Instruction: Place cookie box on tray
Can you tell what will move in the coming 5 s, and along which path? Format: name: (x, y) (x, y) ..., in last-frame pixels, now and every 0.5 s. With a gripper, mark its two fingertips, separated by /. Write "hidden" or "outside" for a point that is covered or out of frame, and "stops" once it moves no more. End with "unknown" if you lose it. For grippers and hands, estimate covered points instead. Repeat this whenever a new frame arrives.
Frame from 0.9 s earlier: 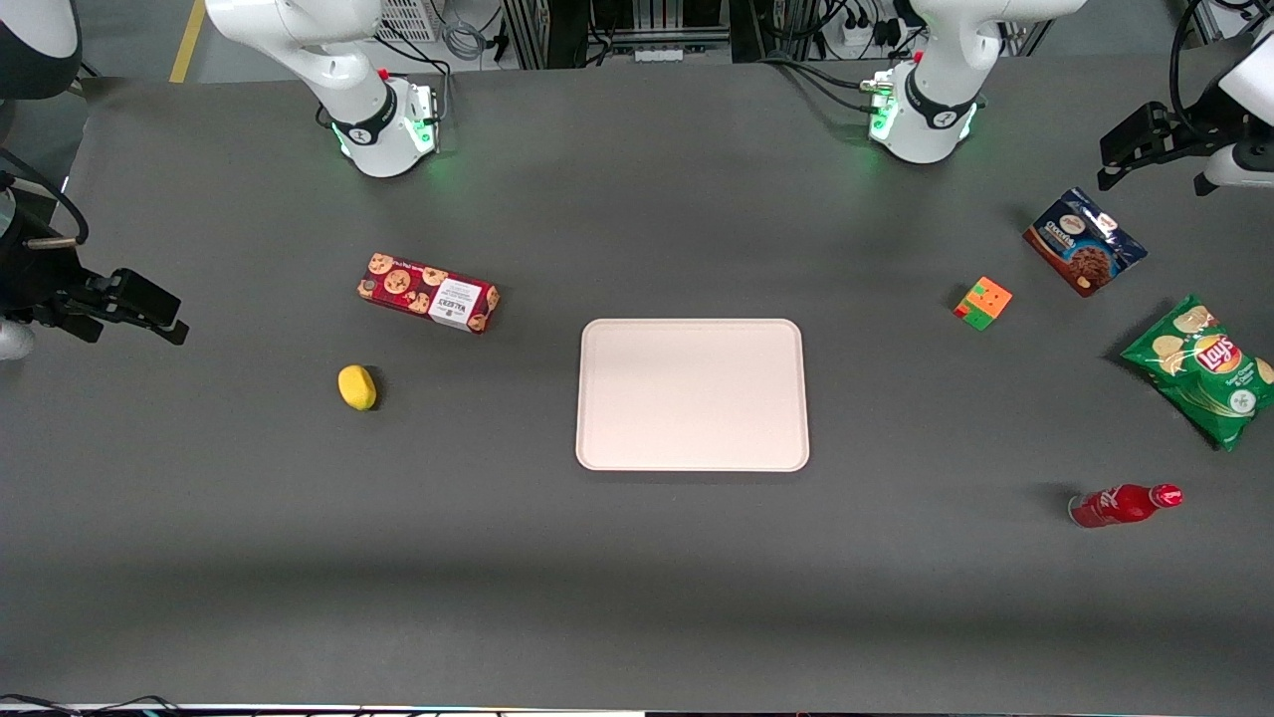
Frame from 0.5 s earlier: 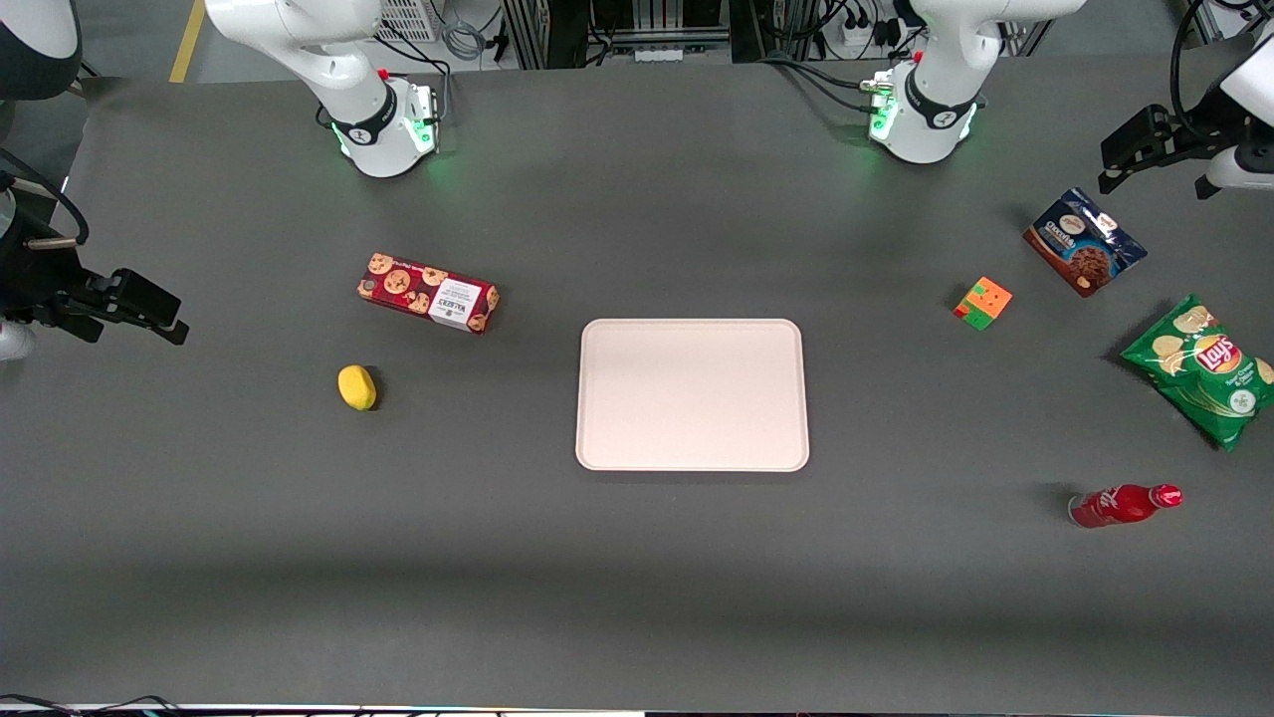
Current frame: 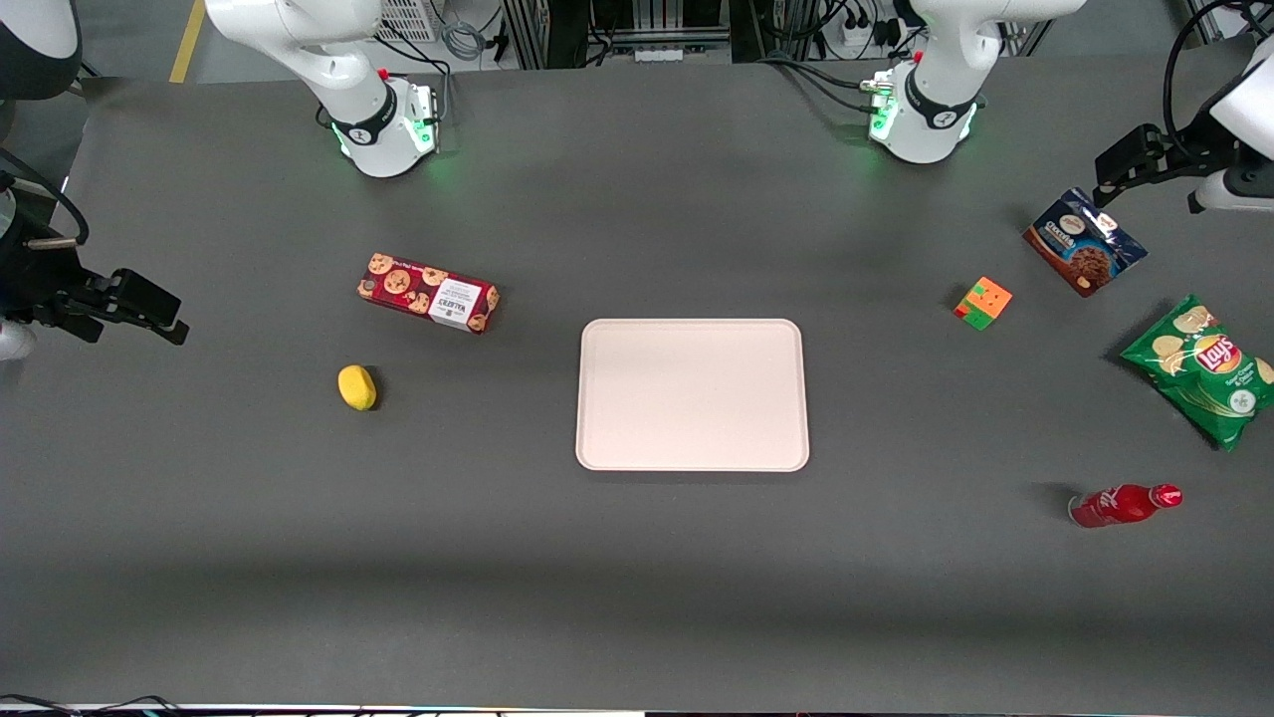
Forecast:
blue cookie box: (1085, 241) (1085, 241) (1085, 241) (1085, 241) (1085, 241) (1085, 241) (1085, 241) (1090, 241) (1112, 228) (1111, 171) (860, 293)
right gripper: (1097, 199)/(1097, 163) (1099, 203)/(1101, 167) outside outside (1151, 237)/(1145, 227) (1116, 243)/(1108, 232) (1086, 250)/(1080, 236) (1092, 245)/(1086, 231) (1112, 232)/(1106, 216) (1107, 169)/(1101, 143) (860, 311)/(846, 299)

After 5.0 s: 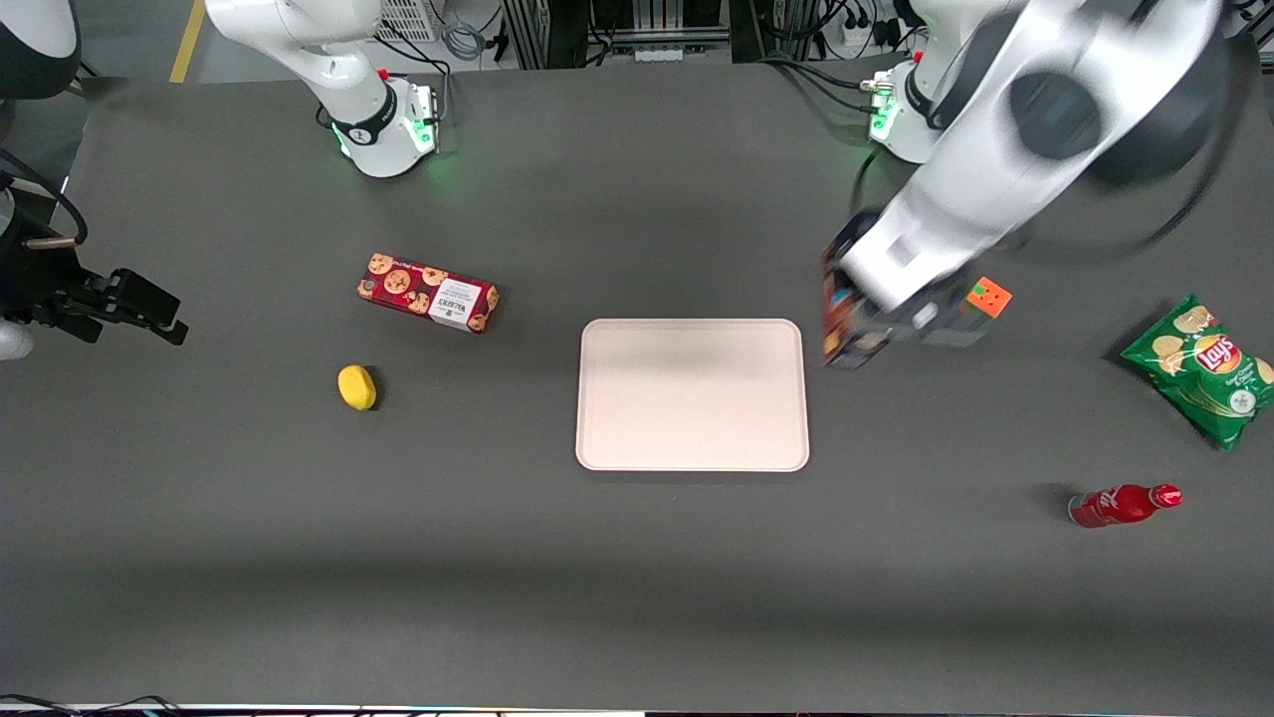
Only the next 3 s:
blue cookie box: (860, 293) (802, 388) (791, 390) stops
right gripper: (860, 311)/(846, 299) (808, 392)/(788, 390) (801, 392)/(780, 390) (800, 392)/(774, 390) (814, 386)/(780, 382) (882, 353)/(868, 325) (1010, 273)/(1002, 239)

